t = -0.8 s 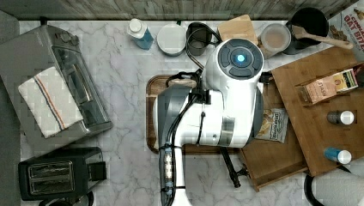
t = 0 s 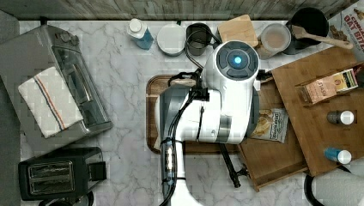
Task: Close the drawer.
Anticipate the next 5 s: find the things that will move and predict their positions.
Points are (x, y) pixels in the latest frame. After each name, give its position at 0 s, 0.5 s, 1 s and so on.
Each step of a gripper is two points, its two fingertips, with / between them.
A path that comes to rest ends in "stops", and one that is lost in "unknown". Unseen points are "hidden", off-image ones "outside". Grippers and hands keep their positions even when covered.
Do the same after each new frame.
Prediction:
wooden drawer with black handle: (266, 132) (266, 132) (266, 132) (266, 132) (266, 132) (267, 132) (272, 129) (278, 127) (296, 120) (314, 113) (314, 112)
bag of potato chips: (263, 123) (263, 123) (263, 123) (263, 123) (263, 123) (264, 123) (269, 121) (274, 119) hidden hidden hidden
gripper: (212, 94)/(208, 90) (209, 94)/(204, 92) (199, 106)/(194, 105) (196, 124)/(192, 125) (202, 145)/(198, 147) (218, 149)/(214, 151) (226, 146)/(222, 148) (230, 146)/(227, 148) (250, 133)/(246, 136) (268, 127)/(264, 129) (268, 125)/(264, 126)

